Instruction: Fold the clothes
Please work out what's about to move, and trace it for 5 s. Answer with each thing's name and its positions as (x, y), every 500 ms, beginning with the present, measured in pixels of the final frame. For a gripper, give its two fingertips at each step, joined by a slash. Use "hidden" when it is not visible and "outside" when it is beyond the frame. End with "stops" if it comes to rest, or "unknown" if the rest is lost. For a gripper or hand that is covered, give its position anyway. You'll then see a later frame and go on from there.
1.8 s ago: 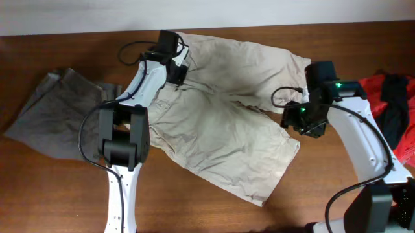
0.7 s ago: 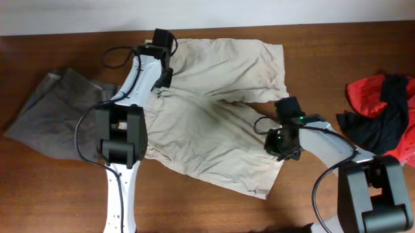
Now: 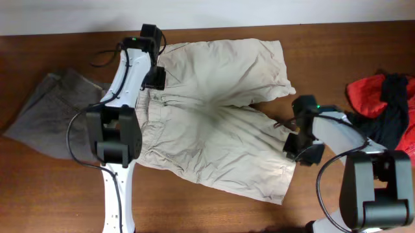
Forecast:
robot's left gripper: (138, 85)/(158, 88) (112, 74)/(138, 76) (84, 95)/(116, 95) (124, 147)/(151, 144) (125, 158)/(154, 148) (135, 170)/(157, 153) (144, 158)/(154, 148) (149, 155)/(150, 154) stops
robot's right gripper: (292, 161)/(299, 164) (302, 142)/(315, 147) (301, 152)/(323, 161) (276, 167)/(298, 167) (248, 180)/(271, 169) (251, 181)/(273, 168) (252, 182)/(271, 169) (250, 187)/(268, 173) (247, 209)/(258, 191) (245, 202)/(256, 184) (251, 181)/(252, 180)

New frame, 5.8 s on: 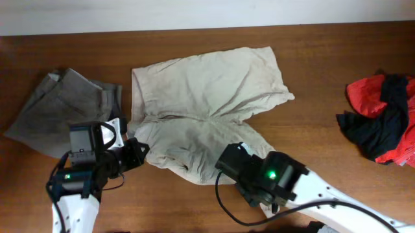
beige shorts: (207, 118) (206, 112) (205, 105) (206, 102) (206, 102) (206, 102) (206, 102) (211, 105) stops
robot's left gripper: (146, 148)/(147, 148) (137, 136)/(138, 136) (137, 116)/(139, 116) (142, 94)/(143, 94) (125, 75)/(142, 71) (174, 85)/(177, 85) (170, 106)/(170, 106) (180, 114)/(180, 114) (166, 90)/(182, 94) (158, 99)/(170, 101) (165, 121)/(165, 121)
robot's right gripper: (257, 183)/(257, 183) (259, 173)/(259, 173) (259, 105)/(259, 104) (248, 79)/(251, 77) (265, 79)/(288, 70) (245, 92)/(248, 92) (245, 115)/(246, 115) (296, 139)/(296, 139) (271, 100)/(288, 104) (236, 114)/(251, 114) (236, 134)/(239, 134)

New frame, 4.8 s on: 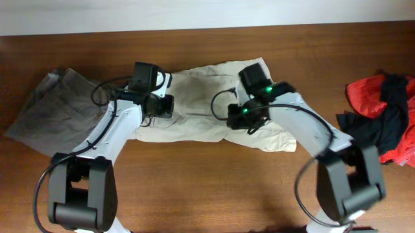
beige shorts: (211, 106) (212, 106) (212, 107) (213, 109) (214, 109) (214, 109) (227, 116) (232, 118) stops
robot's left gripper: (165, 107)/(167, 107) (161, 126)/(161, 126) (159, 126)/(159, 126) (163, 129)/(164, 129) (158, 88)/(165, 89) (164, 100)/(170, 101) (171, 105)/(177, 107) (164, 98)/(179, 102) (135, 93)/(156, 91) (131, 113)/(151, 107) (139, 120)/(156, 114)
robot's right gripper: (228, 125)/(234, 125) (269, 139)/(270, 139) (292, 142)/(292, 142) (310, 150)/(310, 150) (270, 90)/(270, 90) (257, 102)/(257, 102) (291, 110)/(291, 110) (308, 107)/(310, 108) (287, 99)/(301, 103) (273, 113)/(288, 114) (274, 114)/(288, 115)

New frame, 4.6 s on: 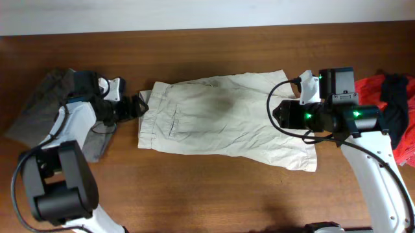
beige shorts: (232, 118) (232, 118) (233, 118) (240, 118) (231, 115) (235, 113) (237, 108) (246, 106) (262, 107) (254, 108) (207, 106)
robot's left gripper: (129, 115)/(148, 108) (141, 119)/(157, 114) (151, 118)/(161, 117) (159, 117)/(159, 117) (155, 105)/(156, 104) (167, 97)/(168, 97) (180, 90)/(181, 90) (200, 82)/(201, 82) (237, 86)/(238, 86) (201, 83)/(202, 84) (151, 72)/(153, 73)
robot's right gripper: (273, 113)/(288, 114) (274, 114)/(288, 115) (275, 114)/(287, 115) (275, 114)/(287, 114) (276, 113)/(288, 114) (276, 113)/(288, 114) (291, 108)/(300, 111) (306, 107)/(313, 112) (333, 116)/(339, 122) stops

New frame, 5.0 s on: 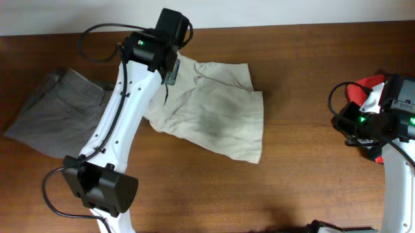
beige shorts: (207, 106) (231, 102) (245, 108) (246, 113) (246, 115) (246, 115) (245, 116) (243, 118) (241, 118) (236, 120) (234, 120)
robot's left gripper: (151, 72)/(153, 73) (209, 69)/(210, 70) (248, 98)/(249, 99) (244, 95)/(245, 95) (235, 107)/(251, 115) (223, 73)/(224, 74) (219, 112)/(219, 112) (216, 117)/(216, 117) (210, 114)/(211, 114) (184, 85)/(195, 86) (171, 84)/(187, 86)
robot's right gripper: (332, 119)/(339, 124) (331, 123)/(338, 128) (330, 125)/(337, 130) (330, 126)/(337, 131) (330, 125)/(337, 131) (330, 124)/(335, 127) (285, 98)/(285, 98) (258, 98)/(258, 98) (253, 98)/(253, 98) (229, 107)/(229, 107) (225, 136)/(225, 136)

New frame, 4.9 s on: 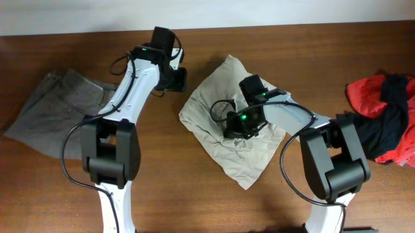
beige shorts: (234, 120) (234, 120) (235, 121) (235, 122) (219, 125) (219, 122) (239, 128) (233, 127) (229, 127) (230, 128) (232, 131)
robot's left gripper: (172, 86)/(186, 87) (188, 79)/(205, 88) (195, 92)/(209, 100) (212, 105)/(213, 106) (192, 103)/(193, 103) (195, 98)/(197, 99) (216, 110)/(218, 111) (207, 108)/(209, 109) (225, 114)/(226, 116) (233, 137)/(234, 139) (233, 146)/(242, 157)
robot's right gripper: (225, 136)/(225, 136) (228, 121)/(234, 120) (247, 133)/(259, 130) (249, 133)/(261, 130) (262, 133)/(276, 133) (280, 129)/(294, 132) (296, 125)/(309, 130) (324, 117)/(335, 126) (331, 119)/(341, 128) stops

